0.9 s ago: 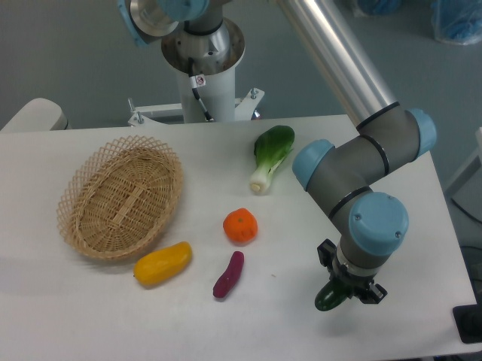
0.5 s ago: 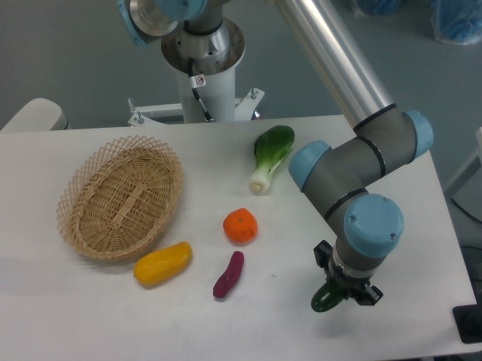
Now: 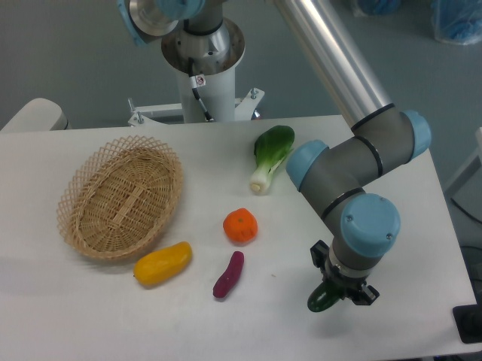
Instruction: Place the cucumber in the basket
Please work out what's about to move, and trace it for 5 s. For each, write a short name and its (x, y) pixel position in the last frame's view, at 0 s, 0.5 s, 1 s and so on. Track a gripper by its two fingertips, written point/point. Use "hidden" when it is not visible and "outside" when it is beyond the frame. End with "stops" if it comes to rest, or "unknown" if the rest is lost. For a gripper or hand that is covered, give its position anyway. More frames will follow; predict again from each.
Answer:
dark green cucumber: (338, 285) (302, 270) (234, 226) (185, 201) (158, 203) (131, 204) stops
gripper: (340, 289)/(336, 286) (302, 275)/(299, 272) (237, 231)/(234, 228) (168, 191)/(165, 187) (127, 198)/(124, 194) (128, 211)/(115, 193) (132, 222)/(109, 191) (169, 245)/(144, 213) (253, 277)/(223, 245) (305, 293)/(275, 260) (337, 308)/(307, 274)

